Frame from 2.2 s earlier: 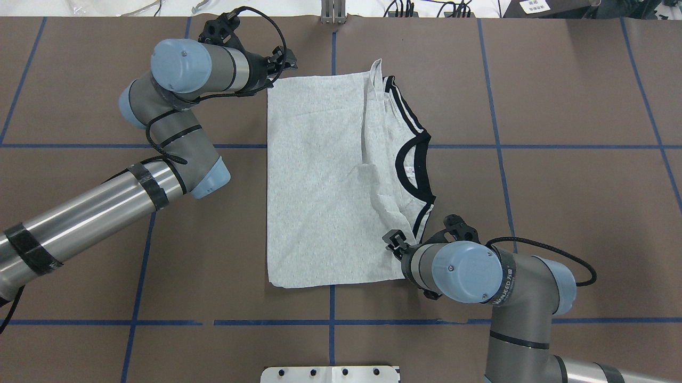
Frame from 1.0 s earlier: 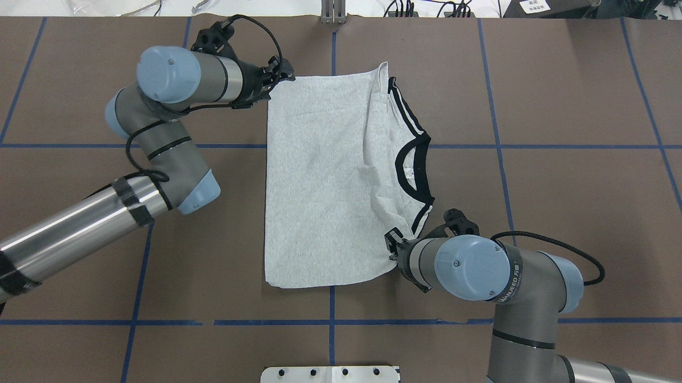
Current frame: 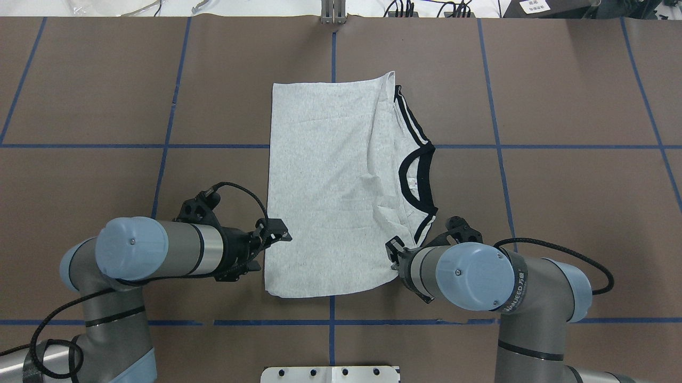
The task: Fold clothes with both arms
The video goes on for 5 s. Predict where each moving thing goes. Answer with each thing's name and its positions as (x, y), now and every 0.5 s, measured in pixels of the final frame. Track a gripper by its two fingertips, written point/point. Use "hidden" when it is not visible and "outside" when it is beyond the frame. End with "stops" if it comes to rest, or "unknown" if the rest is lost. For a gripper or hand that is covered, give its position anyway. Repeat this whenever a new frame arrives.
grey T-shirt with black trim: (342, 188) (342, 188) (342, 189) (341, 193) (345, 215) (343, 197) (344, 188) (344, 179) (344, 173) stops
robot's left gripper: (263, 272)/(291, 245) (267, 296)/(293, 272) (274, 289)/(281, 282) (271, 289)/(272, 287) (272, 307)/(273, 306) (276, 248)/(277, 247) (272, 169)/(273, 168) (275, 140)/(276, 139) (252, 111)/(267, 99) (227, 96)/(256, 78) (156, 97)/(190, 98)
robot's right gripper: (396, 267)/(399, 270) (397, 267)/(399, 271) (396, 267)/(398, 270) (400, 271)/(402, 274) (412, 302)/(415, 306) (417, 246)/(419, 250) (396, 170)/(397, 174) (390, 145)/(392, 149) (391, 102)/(411, 123) (434, 76)/(466, 96) (510, 80)/(547, 87)

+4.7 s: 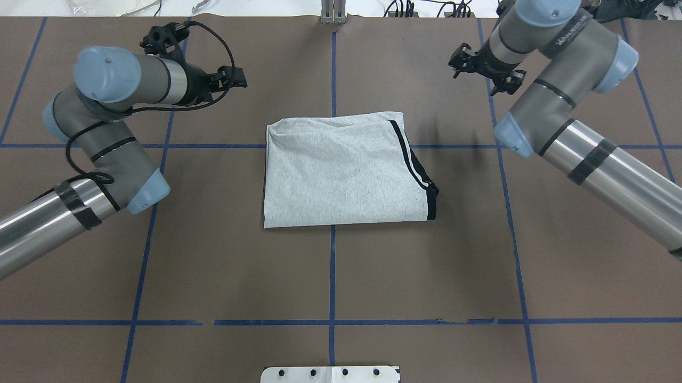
robot's left gripper: (214, 97)/(245, 83) (118, 97)/(152, 103) outside/(17, 103) outside outside outside outside outside outside outside outside
robot's right gripper: (455, 77)/(489, 93) (542, 82)/(580, 85) (628, 95)/(666, 92) (665, 117)/outside outside outside outside outside outside stops

